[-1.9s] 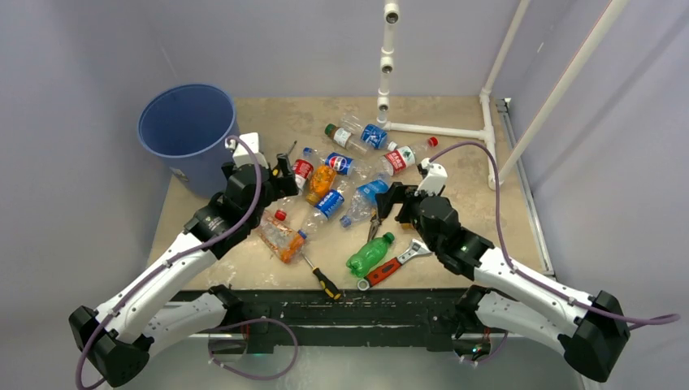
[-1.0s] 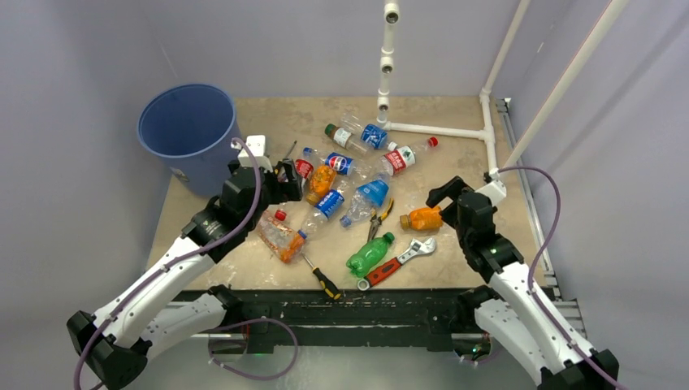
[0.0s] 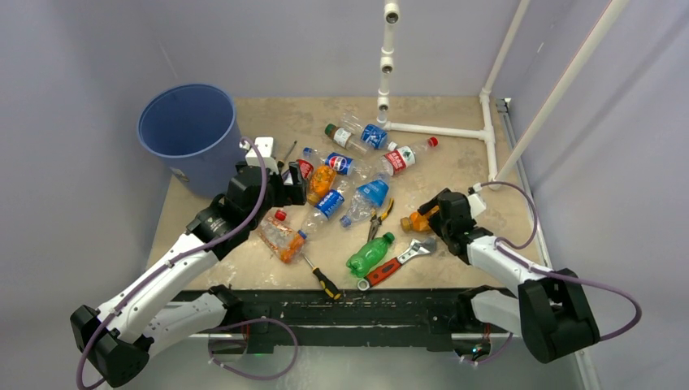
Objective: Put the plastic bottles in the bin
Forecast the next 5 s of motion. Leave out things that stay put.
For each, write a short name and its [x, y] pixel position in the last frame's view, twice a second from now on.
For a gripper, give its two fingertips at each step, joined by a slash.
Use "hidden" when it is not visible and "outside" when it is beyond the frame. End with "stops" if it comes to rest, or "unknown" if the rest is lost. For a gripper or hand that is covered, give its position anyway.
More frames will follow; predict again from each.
small orange juice bottle: [421, 220] [406, 203] [392, 187] [362, 186] [347, 185] [338, 188] [336, 188] [348, 195] [364, 224] stops
robot's left gripper: [272, 180]/[306, 181] [272, 180]/[305, 182] [294, 180]/[317, 198] [312, 190]/[325, 217] [323, 196]/[334, 221] [323, 197]/[332, 217] [324, 201]/[329, 212] [331, 206]/[335, 219] [349, 227]/[347, 239] [342, 223]/[343, 234] [341, 231]/[343, 242]
robot's right gripper: [423, 206]/[440, 225] [426, 187]/[443, 201] [392, 181]/[403, 169] [355, 186]/[365, 178] [351, 179]/[359, 173] [342, 181]/[350, 175] [339, 183]/[348, 176] [365, 175]/[388, 159] [355, 222]/[375, 189] [367, 240]/[380, 200] [355, 243]/[368, 205]

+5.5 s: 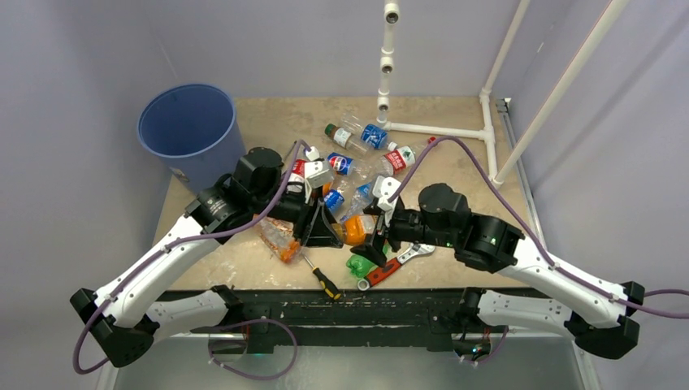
small orange juice bottle: [360, 228] [358, 231] [366, 225] [361, 214] [356, 207] [341, 184] [314, 143] hidden hidden hidden hidden
robot's left gripper: [342, 231]/[343, 243] [344, 227]/[345, 239] [328, 197]/[336, 232] [341, 166]/[353, 196] [350, 175]/[357, 197] [360, 185]/[361, 197] [327, 136]/[337, 146] [210, 66]/[227, 62] [174, 60]/[190, 54] [182, 82]/[217, 70] [229, 60]/[271, 55]
robot's right gripper: [351, 248]/[363, 211] [352, 247]/[360, 222] [353, 241]/[364, 216] [341, 226]/[353, 208] [337, 220]/[349, 202] [333, 220]/[346, 204] [357, 218]/[375, 193] [358, 227]/[377, 206] [355, 233]/[372, 212] [363, 231]/[381, 211] [368, 209]/[392, 197]

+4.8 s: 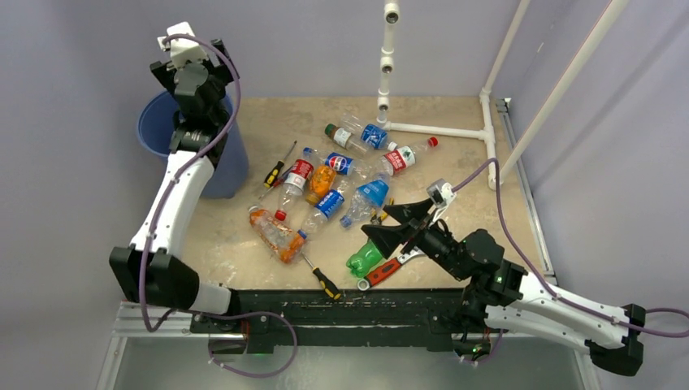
green plastic bottle: [370, 254] [370, 254] [370, 254] [370, 254] [370, 255] [370, 252] [373, 241] [373, 227] [363, 224] [349, 222] [347, 219]
robot's left gripper: [180, 69]/[218, 54] [274, 125]/[310, 128] [283, 170]/[313, 174] [289, 171]/[317, 176] [289, 172]/[317, 177] [290, 173]/[318, 177] [291, 173]/[318, 178] [321, 179]/[338, 194] [340, 195]/[344, 221] [344, 201]/[348, 224] [347, 208]/[348, 224]
robot's right gripper: [363, 225]/[383, 206] [368, 202]/[397, 198] [379, 202]/[402, 207] [383, 224]/[401, 236] [381, 230]/[395, 243] [380, 233]/[386, 239] [382, 211]/[388, 213] [383, 201]/[388, 195] [358, 207]/[361, 199] [349, 198]/[353, 191] [346, 191]/[350, 184]

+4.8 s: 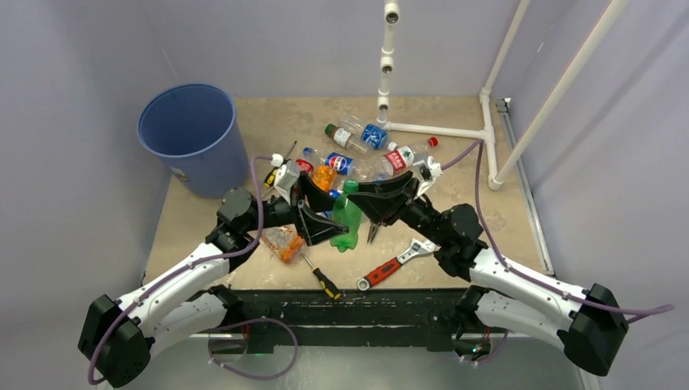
green plastic bottle: [347, 218] [347, 219] [346, 220] [343, 218] [342, 217] [344, 214] [348, 214] [349, 213] [347, 209] [276, 120] hidden
robot's left gripper: [346, 206]/[348, 227] [347, 208]/[349, 224] [347, 209]/[347, 226] [344, 206]/[344, 224] [343, 207]/[343, 225] [343, 204]/[343, 222] [333, 189]/[339, 217] [344, 171]/[354, 192] [350, 184]/[353, 192] [257, 92]/[271, 93] [175, 78]/[187, 73]
robot's right gripper: [349, 192]/[353, 185] [344, 190]/[348, 183] [349, 199]/[364, 177] [368, 226]/[382, 199] [351, 238]/[360, 210] [339, 243]/[344, 218] [339, 241]/[344, 222] [340, 240]/[348, 222] [338, 240]/[349, 220] [353, 236]/[369, 207] [355, 228]/[375, 207]

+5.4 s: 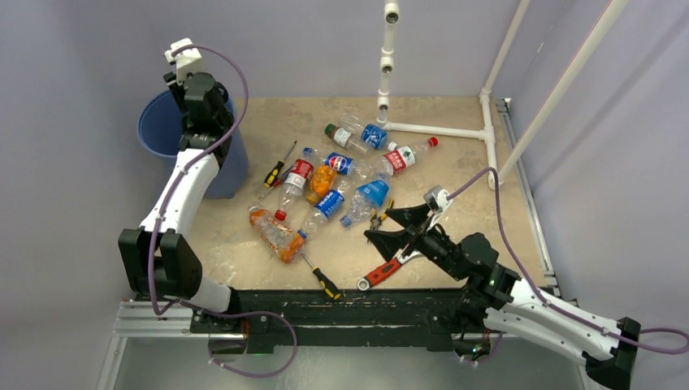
clear bottle with light blue label: [366, 200] [366, 200] [366, 200] [366, 200] [366, 200] [366, 200] [370, 201] [380, 200] [383, 202] [389, 201] [392, 199]
robot's left gripper: [176, 86]/[188, 80] [208, 82]/[248, 70] [275, 154]/[310, 162] [282, 176]/[313, 183] [285, 176]/[315, 183] [286, 177]/[315, 184] [286, 177]/[315, 185] [286, 176]/[316, 184] [319, 176]/[331, 196] [372, 197]/[374, 224] [383, 209]/[387, 224]
robot's right gripper: [365, 231]/[384, 211] [370, 220]/[394, 209] [386, 184]/[414, 189] [400, 179]/[417, 189] [382, 181]/[399, 190] [376, 179]/[393, 187] [372, 181]/[383, 186] [385, 173]/[393, 175] [405, 185]/[408, 179] stops

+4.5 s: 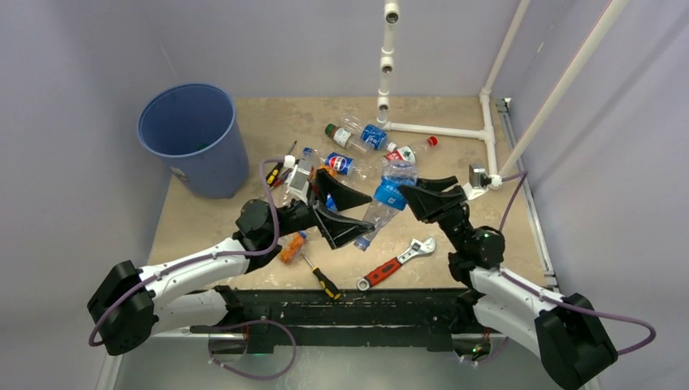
clear bottle with light blue label: [389, 201] [392, 199] [387, 196] [362, 159] [357, 171] [374, 200] [379, 212] [377, 218] [384, 220] [413, 185] [408, 188]
robot's left gripper: [372, 197]/[374, 224] [383, 209]/[387, 224] [387, 218]/[388, 223] [352, 172]/[356, 177] [339, 180]/[339, 184] [364, 193]/[362, 195] [367, 205]/[364, 207] [363, 208]/[360, 210] [366, 194]/[354, 208] [342, 163]/[366, 195] [343, 142]/[369, 170]
robot's right gripper: [401, 183]/[400, 175] [403, 184]/[405, 175] [394, 187]/[400, 172] [407, 180]/[426, 157] [398, 169]/[420, 152] [380, 183]/[403, 168] [374, 213]/[393, 200] [374, 220]/[377, 214] [381, 216]/[381, 215] [422, 180]/[424, 178] [413, 188]/[415, 186]

